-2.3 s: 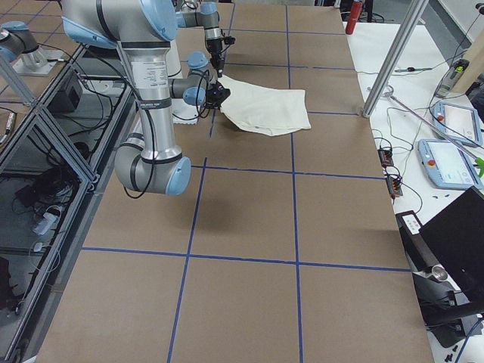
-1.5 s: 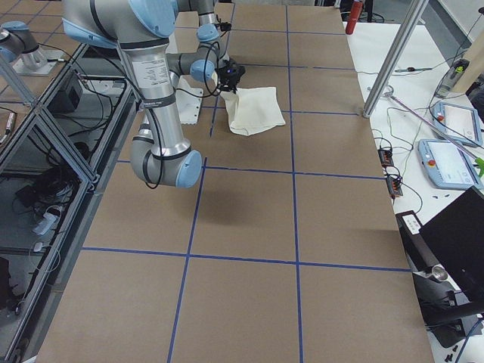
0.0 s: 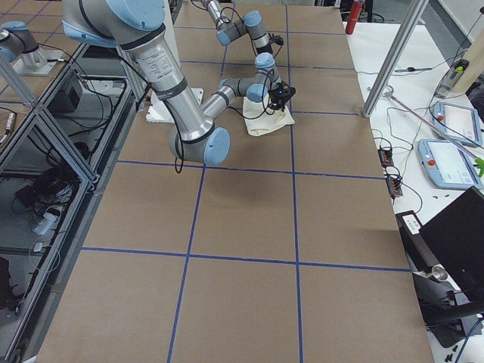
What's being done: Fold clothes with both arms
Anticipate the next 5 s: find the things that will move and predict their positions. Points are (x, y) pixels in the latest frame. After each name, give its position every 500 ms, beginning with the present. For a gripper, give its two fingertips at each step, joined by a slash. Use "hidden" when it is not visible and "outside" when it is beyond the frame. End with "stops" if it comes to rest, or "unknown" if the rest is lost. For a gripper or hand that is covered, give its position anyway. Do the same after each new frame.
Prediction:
robot's left gripper: (273, 79)/(273, 79) (270, 76)/(272, 78) (258, 86)/(258, 86) (250, 90)/(250, 90) (235, 97)/(235, 97) (228, 100)/(228, 100) (225, 89)/(225, 89) (236, 85)/(236, 85) (247, 97)/(247, 97) (248, 100)/(248, 100) (251, 90)/(251, 90)
robot's right gripper: (283, 110)/(283, 111) (285, 112)/(284, 113) (285, 113)/(285, 113) (285, 113)/(284, 114) (284, 115)/(284, 115) (284, 116)/(284, 116) (289, 119)/(287, 120) (302, 120)/(292, 132) (303, 116)/(294, 130) (303, 116)/(294, 130) (305, 119)/(296, 133)

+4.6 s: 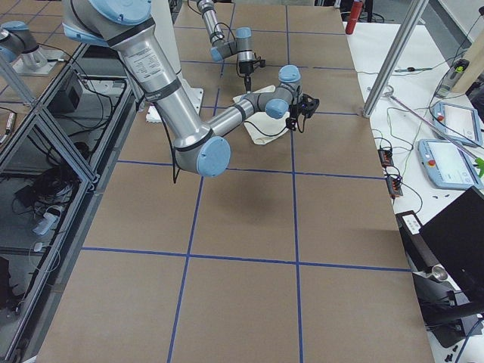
robot's left gripper: (249, 99)/(249, 99) (253, 87)/(253, 87) (267, 58)/(267, 58) (278, 15)/(278, 15) outside outside outside outside outside stops
robot's right gripper: (303, 116)/(294, 130) (307, 120)/(298, 135) (318, 141)/(310, 159) (319, 178)/(315, 201) (298, 203)/(298, 228) (285, 204)/(285, 229) (282, 209)/(284, 233) (281, 208)/(284, 232) (279, 202)/(281, 226) (281, 200)/(283, 224) (283, 199)/(285, 224)

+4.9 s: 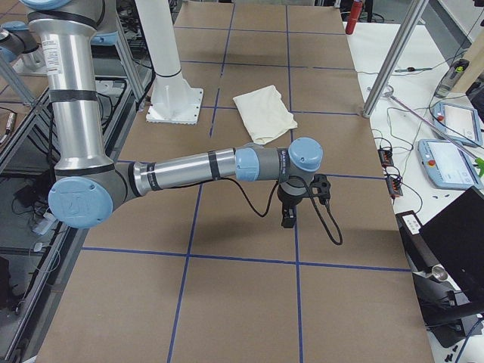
robot's right gripper: (282, 200)/(285, 224) (286, 198)/(288, 223) (292, 202)/(291, 227) (293, 202)/(292, 227) (291, 202)/(292, 227) (288, 205)/(291, 230) stops

